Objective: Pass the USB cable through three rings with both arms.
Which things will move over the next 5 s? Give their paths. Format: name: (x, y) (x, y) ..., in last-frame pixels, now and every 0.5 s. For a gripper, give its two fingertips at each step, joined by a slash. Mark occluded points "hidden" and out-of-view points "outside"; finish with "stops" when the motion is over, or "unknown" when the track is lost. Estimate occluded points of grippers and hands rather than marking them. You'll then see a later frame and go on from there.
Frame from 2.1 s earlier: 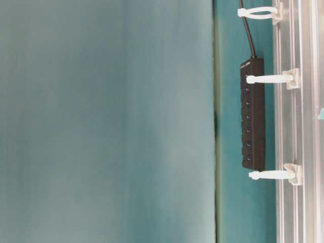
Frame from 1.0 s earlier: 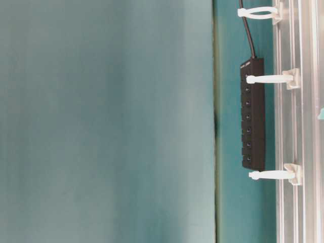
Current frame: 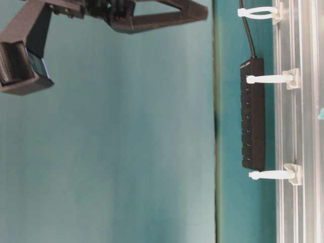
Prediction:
right gripper: (207, 13)/(223, 0) (252, 36)/(285, 13) (296, 41)/(323, 21) (313, 44)/(322, 32) (307, 54)/(321, 42) (304, 53)/(323, 34) (322, 46)/(323, 26) (323, 47)/(323, 28) (323, 48)/(323, 34) (323, 51)/(323, 44) (323, 35)/(323, 30)

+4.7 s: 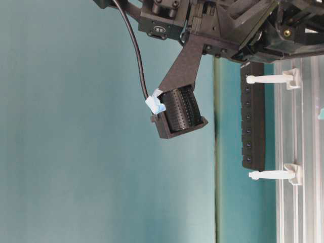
black USB cable: hidden (322, 46) (245, 36) (218, 15) (202, 3) hidden (248, 3) (256, 5) (261, 14) (259, 23) (258, 26)
right gripper: (323, 51)/(323, 45) (323, 23)/(323, 18) (246, 11)/(250, 6) outside outside outside outside outside outside (265, 0)/(269, 0) (266, 3)/(270, 0)
left gripper: outside outside outside outside outside outside outside outside outside (70, 232)/(73, 233) (97, 181)/(103, 184)

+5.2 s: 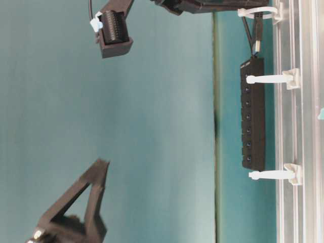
black USB cable: (258, 27) (262, 24) (259, 26) (258, 25) (257, 24) (256, 24) (255, 24) (252, 29) (241, 38) (227, 35) (222, 30)
right gripper: (267, 3)/(270, 0) (268, 0)/(272, 0) (267, 2)/(271, 0) (267, 2)/(271, 0) (266, 2)/(270, 0) (266, 4)/(269, 0) (265, 4)/(269, 0) outside outside (199, 22)/(218, 10) (193, 39)/(209, 30)
left gripper: (102, 160)/(108, 162) (166, 118)/(170, 132) (204, 65)/(202, 83) (236, 45)/(229, 64) (267, 25)/(256, 44) (272, 20)/(263, 33) (270, 20)/(265, 26) (265, 26)/(263, 28) (247, 47)/(245, 49) (214, 52)/(212, 52) (199, 48)/(196, 48)

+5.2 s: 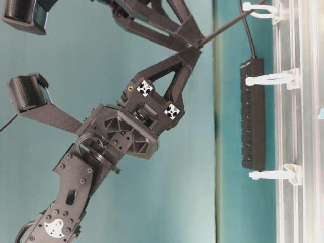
black USB cable: (222, 30) (222, 30) (221, 31) (222, 31) (242, 34) (266, 38) (272, 47) (271, 54) (270, 57) (269, 61) (268, 61)
right gripper: (189, 50)/(204, 42) (207, 54)/(223, 48) (212, 54)/(220, 49) (226, 46)/(232, 39) (252, 38)/(258, 31) (281, 30)/(287, 23) (288, 45)/(293, 39) (288, 57)/(293, 51) (287, 64)/(291, 58) (285, 70)/(290, 65) (285, 71)/(289, 66)
left gripper: (199, 49)/(196, 48) (199, 49)/(196, 48) (200, 50)/(196, 50) (198, 68)/(192, 68) (191, 99)/(185, 97) (183, 132)/(177, 128) (182, 153)/(172, 150) (202, 151)/(189, 151) (234, 134)/(220, 138) (266, 117)/(251, 126) (279, 102)/(261, 112)

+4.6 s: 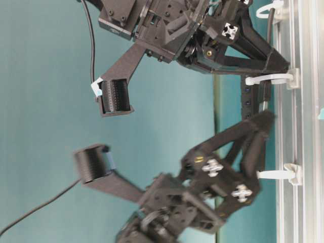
black USB cable: (268, 61) (268, 62) (267, 62) (266, 64) (262, 70) (254, 83) (249, 90) (248, 89) (248, 89) (249, 88) (251, 83)
right gripper: (285, 71)/(290, 66) (285, 71)/(289, 66) (285, 71)/(290, 66) (287, 70)/(293, 64) (274, 70)/(288, 60) (244, 78)/(267, 68) (219, 97)/(244, 92) (204, 121)/(228, 121) (214, 132)/(228, 128) (223, 139)/(229, 133) (235, 130)/(240, 125)
left gripper: (272, 113)/(257, 124) (280, 99)/(262, 110) (286, 89)/(266, 98) (283, 91)/(269, 97) (280, 104)/(270, 107) (257, 129)/(248, 129) (228, 145)/(220, 143) (214, 150)/(206, 147) (215, 151)/(205, 145) (214, 159)/(203, 151) (207, 197)/(198, 190)

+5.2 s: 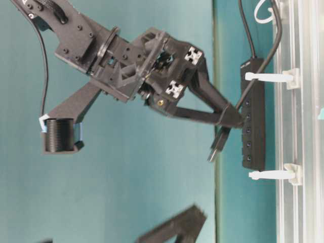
black USB cable: (253, 82) (263, 82) (274, 82) (279, 86) (279, 94) (279, 102) (278, 105) stops
right gripper: (240, 127)/(245, 121) (263, 122)/(268, 116) (281, 124)/(285, 117) (288, 130)/(292, 123) (287, 146)/(291, 139) (284, 163)/(288, 157) (282, 168)/(286, 162) (281, 170)/(286, 164) stops
left gripper: (204, 214)/(196, 207) outside outside outside outside outside (253, 231)/(238, 223) (264, 219)/(247, 214) (273, 206)/(255, 203) (282, 193)/(262, 193) (284, 185)/(268, 186)

